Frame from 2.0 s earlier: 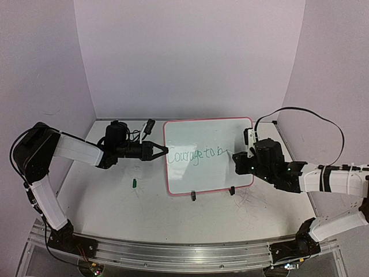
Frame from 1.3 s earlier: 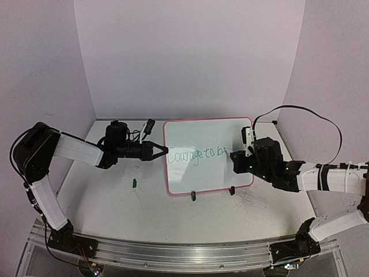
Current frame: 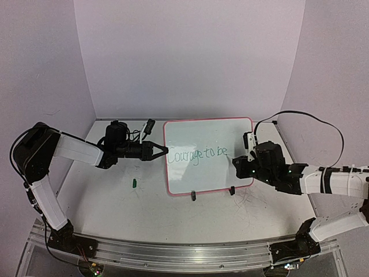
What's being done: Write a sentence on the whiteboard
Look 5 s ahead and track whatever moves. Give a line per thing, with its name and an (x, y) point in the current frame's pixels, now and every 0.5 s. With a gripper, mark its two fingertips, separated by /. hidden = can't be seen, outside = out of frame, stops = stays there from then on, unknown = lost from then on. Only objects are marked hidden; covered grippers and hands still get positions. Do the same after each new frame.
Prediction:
white marker pen: (236, 162) (239, 159) (241, 157) (240, 156) (239, 157) (239, 159) (240, 161) (241, 159) (240, 155) (241, 156) (241, 161)
right gripper: (232, 162)/(234, 159) (234, 159)/(236, 156) (237, 156)/(239, 154) (236, 156)/(237, 153) (236, 156)/(237, 153) (236, 158)/(238, 155) (237, 160)/(238, 157) (238, 158)/(239, 155) (237, 155)/(239, 152) (237, 156)/(239, 153) (237, 160)/(239, 157)

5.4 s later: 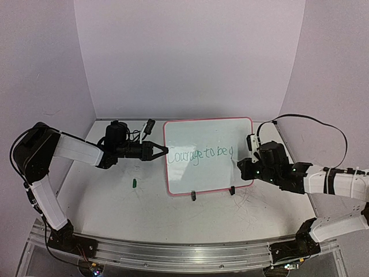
white marker pen: (240, 165) (241, 164) (243, 160) (245, 159) (244, 157) (244, 156) (243, 157) (244, 158) (244, 158) (244, 155) (248, 154)
right gripper: (237, 164)/(239, 162) (237, 164)/(238, 161) (239, 159)/(240, 156) (241, 158)/(243, 155) (240, 156)/(242, 153) (240, 155)/(242, 152) (240, 156)/(242, 153) (240, 157)/(242, 154) (240, 157)/(242, 154) (240, 154)/(242, 151) (244, 153)/(246, 150)

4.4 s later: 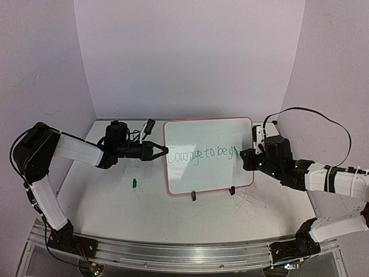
right gripper: (240, 154)/(242, 151) (244, 152)/(246, 149) (244, 154)/(245, 151) (243, 155)/(245, 153) (244, 157)/(245, 154) (244, 159)/(246, 157) (245, 158)/(246, 155) (244, 154)/(246, 151) (244, 154)/(246, 151) (244, 155)/(246, 152) (245, 159)/(247, 156)

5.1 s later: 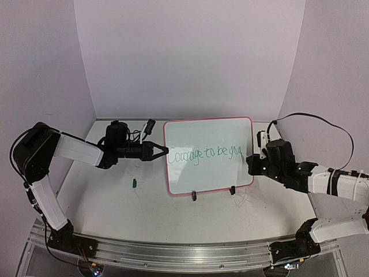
white marker pen: (249, 161) (251, 159) (251, 160) (259, 157) (268, 152) (270, 147) (269, 143) (267, 145) stops
left gripper: (168, 151)/(168, 149) (168, 151)/(168, 149) (168, 151)/(168, 149) (169, 152)/(168, 149) (167, 148)/(165, 145) (154, 138)/(153, 136) (135, 158)/(135, 156) (129, 185)/(137, 182) (133, 186)/(137, 185) (131, 186)/(135, 186) (125, 185)/(129, 185)
right gripper: (246, 160)/(247, 158) (247, 158)/(249, 155) (248, 159)/(250, 156) (254, 156)/(257, 153) (263, 150)/(266, 147) (266, 146)/(268, 142) (264, 143)/(267, 140) (263, 146)/(266, 143) (260, 149)/(263, 145) (259, 149)/(262, 145) (261, 146)/(263, 143)

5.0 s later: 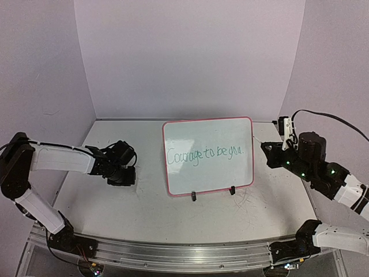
white marker pen: (265, 146) (229, 150) (193, 154) (178, 149) (176, 154) (174, 157) (172, 161) (170, 167) (168, 175) (194, 158) (254, 120)
green marker cap: hidden hidden (149, 145) (154, 161) (153, 160) (154, 161) (156, 164) (158, 166) hidden hidden (242, 114)
left gripper: (125, 185)/(129, 185) (137, 167)/(138, 165) (149, 148)/(148, 144) (155, 163)/(154, 159) (154, 162)/(153, 159) (155, 163)/(154, 159) (158, 166)/(157, 163) (160, 172)/(159, 168) (160, 179)/(159, 175) (159, 172)/(153, 162) (159, 149)/(144, 129)
right gripper: (261, 146)/(263, 143) (226, 151)/(227, 147) (191, 156)/(191, 152) (177, 151)/(177, 148) (174, 157)/(174, 153) (171, 160)/(171, 156) (168, 164)/(168, 161) (167, 170)/(166, 167) (166, 177)/(166, 173) (192, 160)/(192, 156) (250, 122)/(251, 118)

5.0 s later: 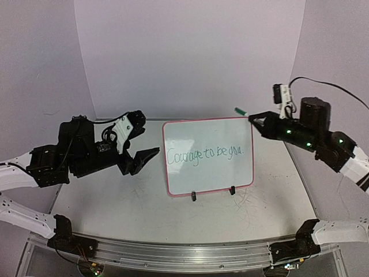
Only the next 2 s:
white marker pen: (253, 118) (272, 155) (274, 169) (269, 173) (265, 177)
green marker cap: (240, 111) (263, 152) (267, 164) (265, 166) (262, 167)
left gripper: (159, 150)/(145, 129) (154, 138)/(136, 127) (137, 109)/(121, 102) (114, 74)/(105, 69) (92, 39)/(89, 36)
right gripper: (248, 119)/(250, 116) (266, 157)/(268, 152) (293, 138)/(296, 133) (325, 99)/(328, 94) (356, 59)/(359, 55)

